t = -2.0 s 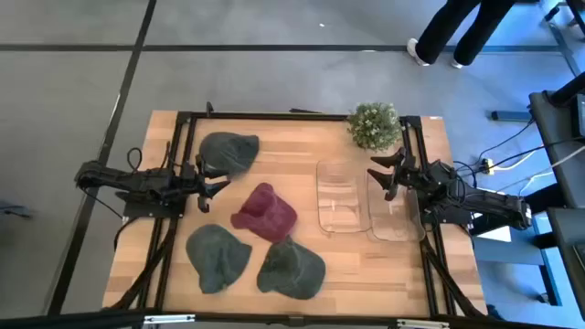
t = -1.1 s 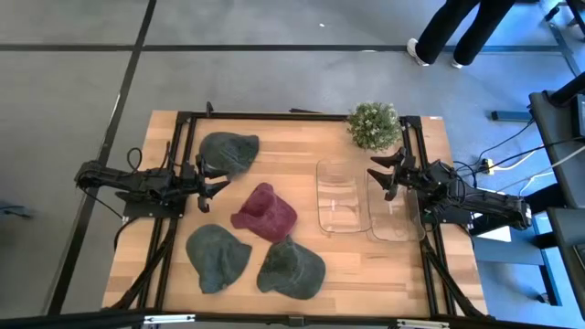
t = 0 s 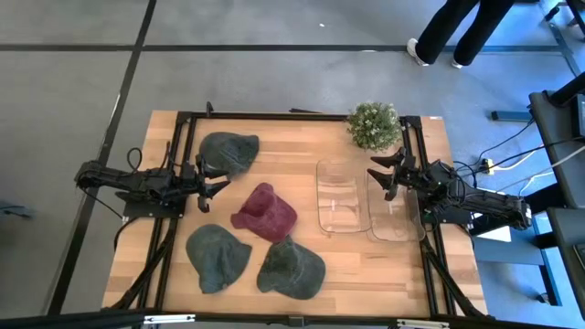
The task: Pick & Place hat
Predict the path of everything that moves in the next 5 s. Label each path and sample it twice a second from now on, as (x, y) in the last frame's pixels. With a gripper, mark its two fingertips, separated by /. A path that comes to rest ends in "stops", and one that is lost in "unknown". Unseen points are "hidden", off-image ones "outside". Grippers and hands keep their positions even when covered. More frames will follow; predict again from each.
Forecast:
robot's left gripper: (230, 173)/(231, 182) (230, 173)/(231, 182) (229, 172)/(230, 180) (228, 167)/(229, 176) (224, 160)/(226, 167) (227, 158)/(231, 168) (224, 156)/(231, 163) (240, 143)/(245, 151) (247, 152)/(247, 161) (249, 158)/(248, 166) (251, 165)/(251, 166)

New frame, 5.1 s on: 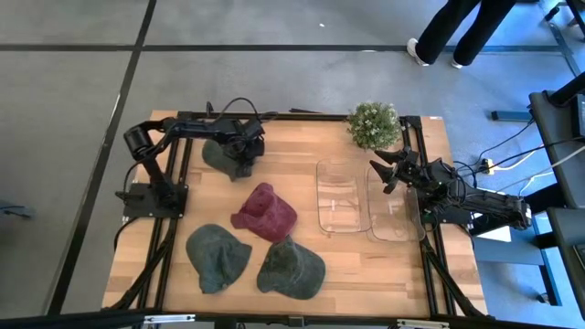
dark green cap: (229, 154) (254, 148) (278, 131) (288, 125) (298, 140) (299, 144) (298, 143) (314, 147) (336, 157) (345, 177) (339, 172)
robot's left gripper: (250, 163)/(250, 164) (258, 139)/(258, 139) (271, 109)/(271, 109) (285, 114)/(285, 114) (297, 128)/(297, 128) (297, 128)/(297, 129) (294, 126)/(296, 128) (285, 123)/(291, 131) (269, 110)/(275, 117) stops
robot's right gripper: (370, 160)/(374, 151) (380, 152)/(380, 145) (361, 139)/(364, 130) (319, 119)/(324, 105) (295, 136)/(298, 123) (295, 133)/(296, 129) (296, 129)/(296, 129) (301, 124)/(301, 124) (338, 146)/(338, 146) (344, 168)/(344, 168) (340, 156)/(339, 155)

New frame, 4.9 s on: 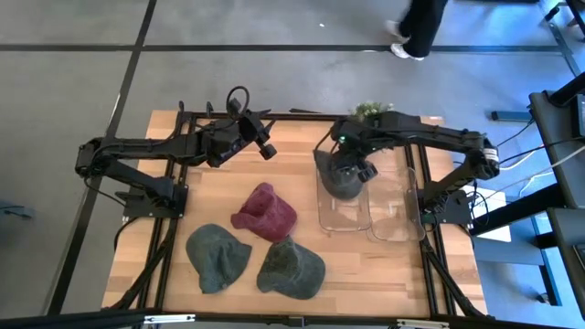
robot's left gripper: (271, 111)/(276, 118) (270, 110)/(276, 117) (272, 109)/(277, 116) (272, 108)/(277, 115) (278, 117)/(283, 124) (300, 148)/(303, 154) (306, 163)/(308, 169) (299, 160)/(302, 166) (248, 198)/(252, 202) (239, 208)/(244, 211) (238, 209)/(244, 212)
robot's right gripper: (340, 158)/(340, 158) (338, 153)/(338, 152) (335, 151)/(335, 151) (335, 153)/(334, 152) (335, 156)/(332, 152) (328, 153)/(327, 146) (331, 152)/(331, 144) (330, 151)/(330, 143) (317, 149)/(317, 141) (313, 137)/(314, 130) (313, 137)/(314, 130)

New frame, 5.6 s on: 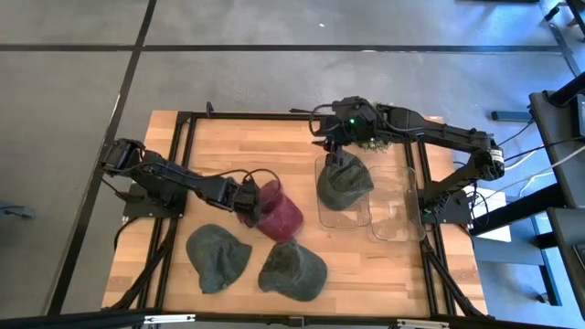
maroon cap: (272, 213) (284, 199) (292, 188) (293, 188) (293, 187) (293, 187) (294, 188) (294, 189) (294, 189) (305, 170) (316, 149)
robot's left gripper: (251, 203)/(251, 203) (278, 169)/(278, 169) (284, 167)/(284, 167) (285, 167)/(285, 167) (286, 166)/(286, 166) (285, 167)/(285, 167) (285, 167)/(285, 167) (286, 167)/(286, 167) (286, 167)/(286, 168) (273, 150)/(275, 156) (245, 137)/(249, 142)
robot's right gripper: (312, 143)/(313, 135) (306, 147)/(305, 140) (295, 167)/(294, 161) (288, 169)/(288, 163) (289, 174)/(288, 162) (289, 177)/(288, 165) (288, 173)/(288, 167) (290, 171)/(289, 169) (291, 171)/(291, 170) (290, 167)/(290, 165) (310, 127)/(310, 125)

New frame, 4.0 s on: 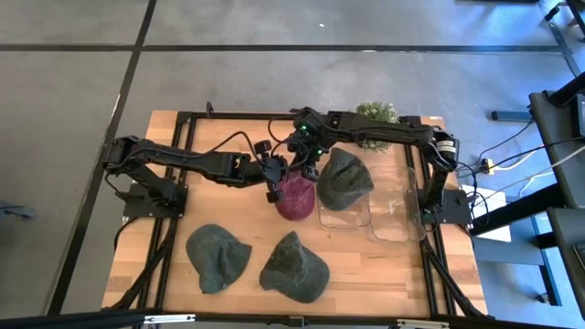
maroon cap: (294, 189) (305, 169) (317, 148) (352, 155) (379, 172) (391, 188) (414, 200) (397, 198) (398, 196) (398, 193) (397, 185)
robot's left gripper: (286, 167)/(286, 167) (272, 149)/(274, 155) (243, 137)/(248, 142) (245, 132)/(250, 136) (252, 134)/(256, 138) (262, 134)/(266, 139) stops
robot's right gripper: (291, 171)/(291, 170) (289, 164)/(289, 163) (314, 126)/(314, 124) (364, 130)/(364, 127) (389, 155)/(389, 153) (408, 187)/(408, 185) (416, 180)/(416, 178) (408, 193)/(408, 191) (405, 189)/(406, 188) (404, 185)/(406, 184) (396, 171)/(397, 169)

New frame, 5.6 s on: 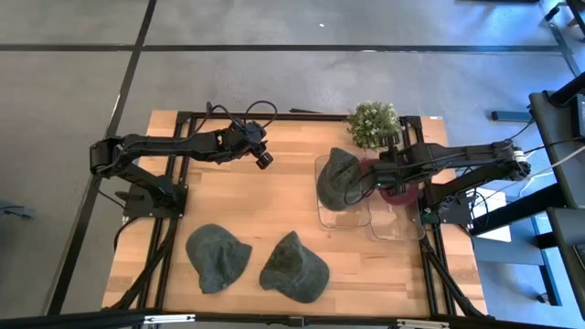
robot's left gripper: (263, 137)/(267, 141) (263, 137)/(266, 141) (263, 137)/(267, 141) (263, 181)/(264, 185) (260, 208)/(262, 213) (260, 221)/(263, 228) (270, 249)/(272, 259) (266, 262)/(271, 271) (267, 261)/(271, 270) (263, 249)/(266, 257) (264, 237)/(264, 239)
robot's right gripper: (381, 162)/(381, 160) (392, 163)/(394, 159) (393, 151)/(398, 142) (343, 142)/(349, 132) (324, 139)/(328, 129) (327, 141)/(331, 131) (325, 143)/(330, 134) (330, 148)/(334, 139) stops

